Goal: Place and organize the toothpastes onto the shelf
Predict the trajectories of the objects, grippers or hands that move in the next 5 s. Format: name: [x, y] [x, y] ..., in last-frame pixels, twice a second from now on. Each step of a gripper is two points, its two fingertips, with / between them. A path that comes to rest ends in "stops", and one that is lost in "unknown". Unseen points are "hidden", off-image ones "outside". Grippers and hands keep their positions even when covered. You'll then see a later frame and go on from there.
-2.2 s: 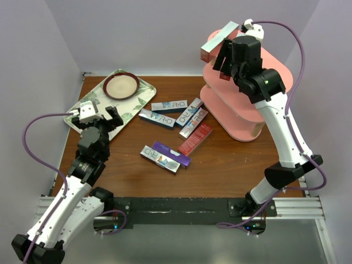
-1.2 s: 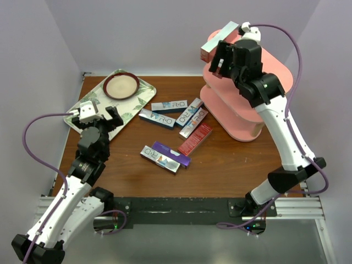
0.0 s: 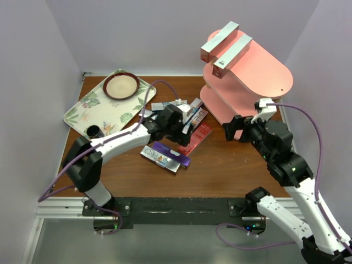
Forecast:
red toothpaste box: [195, 139] [195, 139] [195, 139] [196, 140] [193, 131] [179, 123] [188, 125] [191, 126] [192, 124] [208, 109] [235, 84]
robot's left gripper: [173, 133]/[189, 142] [178, 144]/[192, 154] [182, 144]/[194, 153] [187, 147]/[196, 153] [184, 139]/[195, 143] [175, 136]/[184, 136] [185, 138]/[192, 138] [189, 141]/[195, 142] [188, 138]/[196, 140] [168, 122]/[183, 130] [141, 115]/[161, 121]
robot's right gripper: [224, 124]/[245, 121] [224, 125]/[245, 122] [224, 126]/[244, 123] [224, 126]/[245, 123] [222, 127]/[242, 123] [207, 128]/[224, 123] [187, 130]/[204, 127] [181, 123]/[198, 122] [189, 123]/[194, 123] [202, 106]/[207, 106] [247, 72]/[254, 73]

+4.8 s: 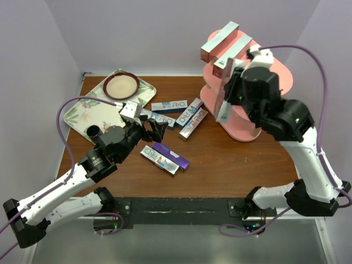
red toothpaste box: [228, 91] [251, 70] [258, 74] [258, 74] [258, 74] [258, 74] [257, 73] stops
robot's left gripper: [148, 116]/[167, 122] [134, 115]/[156, 121] [136, 118]/[156, 124] [136, 119]/[157, 124] [136, 119]/[157, 125] [137, 119]/[158, 125] [137, 119]/[158, 125] [137, 119]/[157, 125] [136, 119]/[156, 124] [131, 118]/[152, 122] [129, 118]/[150, 122]
robot's right gripper: [228, 85]/[234, 86] [257, 61]/[263, 63] [257, 60]/[268, 65] [255, 58]/[267, 64] [261, 72]/[285, 80] [247, 91]/[270, 95] [235, 86]/[255, 88] [232, 83]/[252, 85] [228, 114]/[247, 109] [190, 145]/[204, 135] [183, 166]/[196, 155]

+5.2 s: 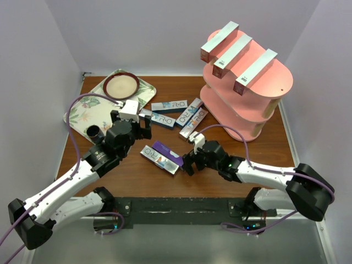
purple toothpaste box: [171, 156] [171, 156] [171, 156] [173, 153] [184, 139] [202, 116] [204, 93] [209, 86] [212, 84] [215, 84] [224, 87]
robot's right gripper: [182, 166]/[195, 154] [181, 170]/[192, 158] [179, 171]/[189, 158] [182, 166]/[187, 160] [190, 154]/[197, 150] [200, 131]/[208, 131] [195, 111]/[204, 113] [197, 103]/[205, 107] [200, 99]/[208, 102] [206, 103]/[214, 106] [215, 107]/[224, 109]

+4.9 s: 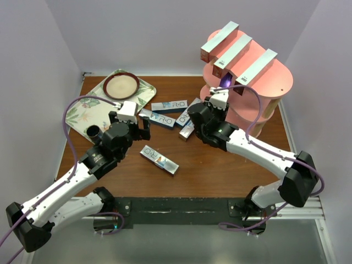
purple toothpaste box: [224, 87] [228, 83] [230, 81] [230, 81] [230, 81] [229, 81] [227, 83] [226, 85] [224, 86] [222, 85] [220, 86]
robot's right gripper: [215, 106]/[223, 108] [219, 106]/[228, 108] [219, 100]/[229, 103] [217, 100]/[227, 104] [215, 97]/[224, 101] [213, 96]/[226, 101] [209, 100]/[226, 104] [205, 108]/[225, 107] [197, 107]/[216, 101] [195, 101]/[214, 95] [182, 109]/[200, 99]

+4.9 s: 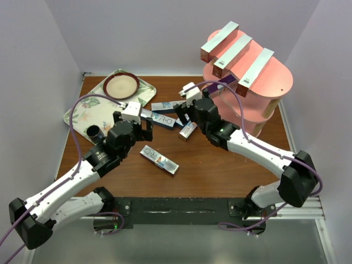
silver and purple toothpaste box: [159, 161] [159, 161] [159, 161] [159, 161] [159, 161] [159, 161] [159, 161] [159, 161] [162, 160] [177, 146] [208, 127]
robot's right gripper: [182, 109]/[200, 99] [182, 109]/[199, 98] [188, 102]/[205, 93] [173, 122]/[187, 108] [174, 161]/[185, 145] [171, 179]/[180, 163] [166, 178]/[174, 163] [168, 175]/[175, 164] [171, 174]/[177, 166] [181, 163]/[189, 159] [202, 146]/[209, 146]

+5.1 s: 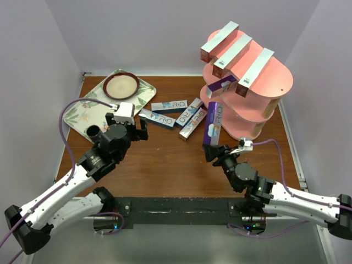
purple toothpaste box: [222, 86] [222, 86] [222, 86] [222, 86] [220, 84] [216, 82] stops
silver and purple toothpaste box: [213, 124] [228, 114] [236, 105] [232, 96] [225, 89] [222, 87] [226, 88] [228, 90] stops
robot's left gripper: [125, 119]/[146, 122] [125, 119]/[146, 122] [124, 119]/[145, 122] [124, 119]/[145, 121] [124, 119]/[146, 122] [124, 119]/[146, 122] [124, 119]/[146, 122] [125, 119]/[146, 122] [125, 119]/[146, 122] [126, 119]/[147, 122] [145, 124]/[163, 131]
robot's right gripper: [204, 144]/[212, 144] [219, 128]/[226, 132] [223, 113]/[225, 119] [222, 102]/[222, 109] [215, 95]/[215, 102] [212, 92]/[212, 99] [219, 92]/[218, 99] [222, 92]/[220, 101] [224, 93]/[222, 106] [217, 99]/[220, 112] [208, 127]/[220, 133]

